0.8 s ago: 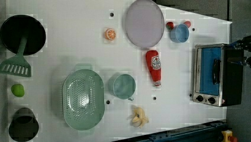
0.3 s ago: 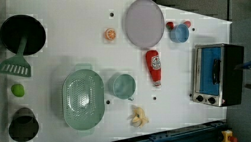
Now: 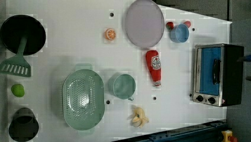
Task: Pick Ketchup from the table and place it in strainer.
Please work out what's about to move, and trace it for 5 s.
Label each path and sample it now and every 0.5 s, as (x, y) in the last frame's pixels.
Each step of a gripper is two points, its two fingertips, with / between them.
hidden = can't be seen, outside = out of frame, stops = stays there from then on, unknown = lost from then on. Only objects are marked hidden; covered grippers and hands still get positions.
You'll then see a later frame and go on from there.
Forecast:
red plush ketchup bottle: (154, 67) (154, 67) (154, 67) (154, 67) (154, 67) (154, 66) (155, 67) (167, 65) (191, 60) (157, 74) (127, 86)
black two-finger gripper: (237, 60)/(246, 78) (201, 64)/(212, 74) (172, 66)/(185, 69) (159, 70)/(172, 71) (148, 74)/(162, 73) (146, 74)/(158, 73) (148, 73)/(159, 73) (159, 71)/(170, 72) (182, 67)/(193, 68) (146, 81)/(159, 83) (119, 92)/(133, 93)

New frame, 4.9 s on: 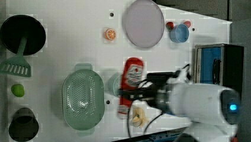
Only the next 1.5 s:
red plush ketchup bottle: (131, 85) (114, 89) (98, 92) (81, 96)
black two-finger gripper: (119, 93)/(132, 94) (121, 89)/(135, 91) (122, 85)/(138, 87) (124, 81)/(141, 84)

